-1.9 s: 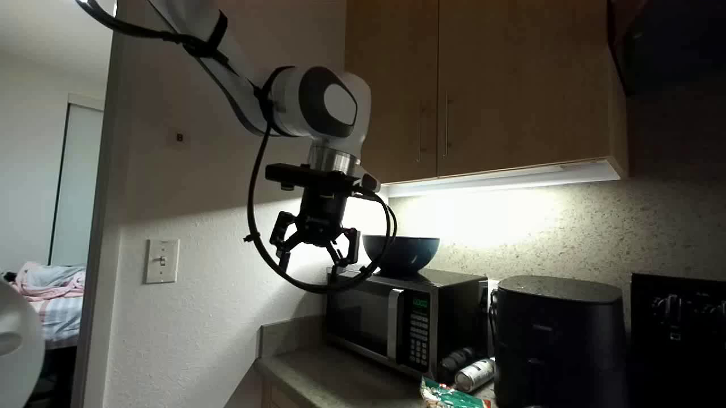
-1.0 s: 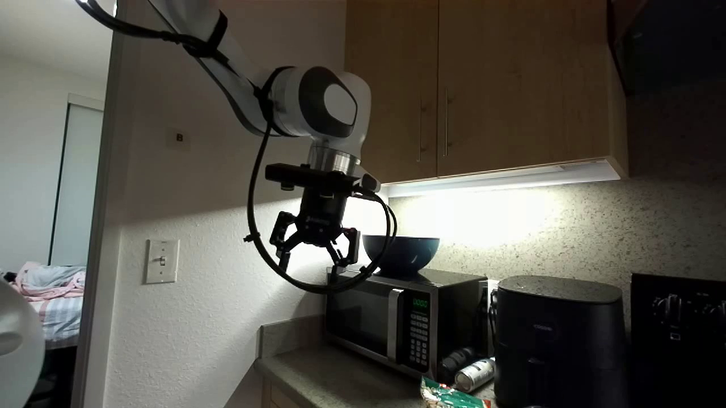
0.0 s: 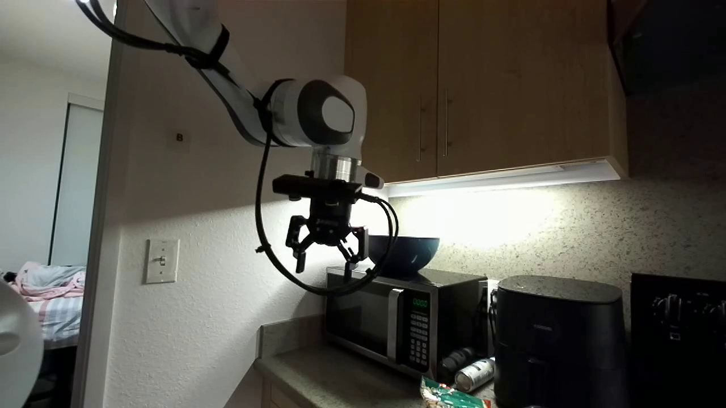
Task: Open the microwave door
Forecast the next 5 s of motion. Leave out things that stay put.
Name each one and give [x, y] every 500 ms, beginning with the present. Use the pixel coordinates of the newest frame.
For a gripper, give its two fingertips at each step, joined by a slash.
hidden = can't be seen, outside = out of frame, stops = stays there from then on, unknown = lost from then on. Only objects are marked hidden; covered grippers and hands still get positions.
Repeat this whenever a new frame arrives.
gripper: [345, 282]/[302, 273] [357, 289]/[319, 283] [358, 302]/[322, 295] [361, 315]/[327, 309] [368, 303]/[336, 299] [386, 296]/[356, 294] [387, 296]/[357, 294] [402, 294]/[373, 293] [402, 304]/[383, 302] [398, 307]/[391, 306] [378, 311]/[374, 310]

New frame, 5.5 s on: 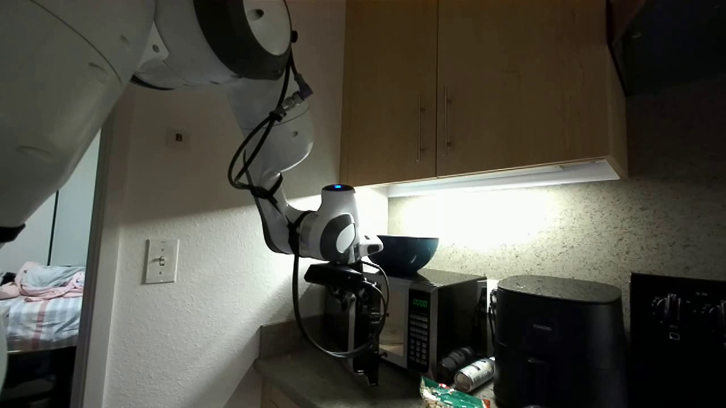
gripper: [359, 313]/[344, 309] [340, 308]/[310, 303] [338, 292]/[306, 289] [354, 237]/[325, 238] [398, 213]/[369, 214] [389, 254]/[360, 252] [414, 266]/[384, 263] [396, 285]/[367, 279] [384, 285]/[356, 276] [398, 275]/[370, 270] [405, 293]/[376, 289]

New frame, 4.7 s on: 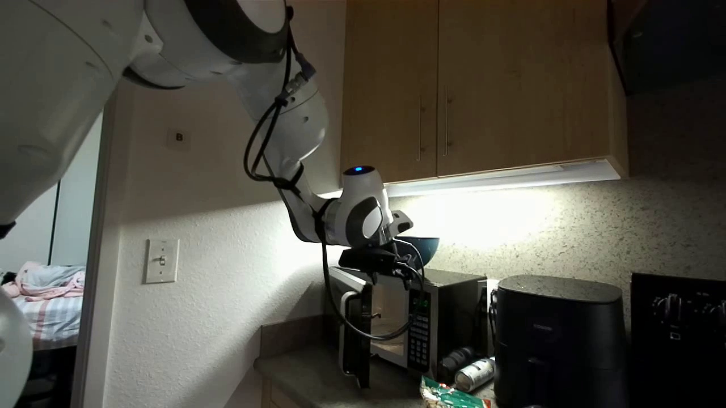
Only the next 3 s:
black microwave door with silver handle: [347, 326] [332, 328] [317, 330] [304, 330] [301, 329] [300, 329] [289, 326]
gripper: [405, 288]/[376, 283] [395, 291]/[366, 286] [360, 288]/[332, 283] [339, 290]/[310, 285] [338, 288]/[308, 284] [334, 294]/[304, 292] [325, 303]/[295, 302]

